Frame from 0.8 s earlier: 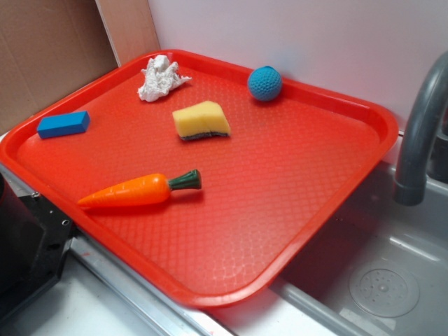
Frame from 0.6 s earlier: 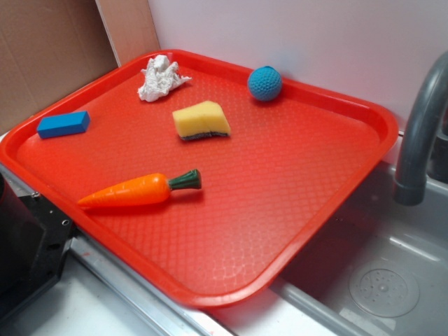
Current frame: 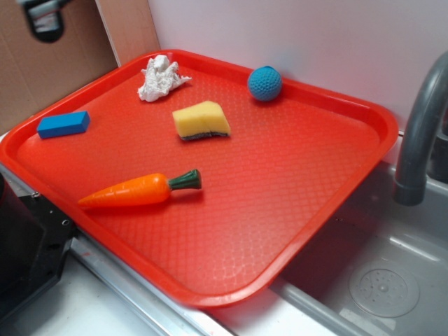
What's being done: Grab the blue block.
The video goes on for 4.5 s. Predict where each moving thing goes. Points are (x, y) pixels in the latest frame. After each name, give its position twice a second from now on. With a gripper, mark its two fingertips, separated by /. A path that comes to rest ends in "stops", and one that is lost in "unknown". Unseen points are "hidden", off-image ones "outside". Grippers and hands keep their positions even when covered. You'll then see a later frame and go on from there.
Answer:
blue rectangular block: (63, 125) (63, 125) (63, 125) (63, 125) (63, 125) (64, 125) (70, 97) (61, 27) (38, 1) (59, 3)
robot's right gripper: (55, 10)/(66, 33) (54, 46)/(33, 78) (54, 44)/(33, 77) (49, 76)/(27, 109) (70, 109)/(46, 137) (81, 123)/(66, 145) (79, 109)/(80, 130) (65, 9)/(80, 31) outside outside/(93, 3)

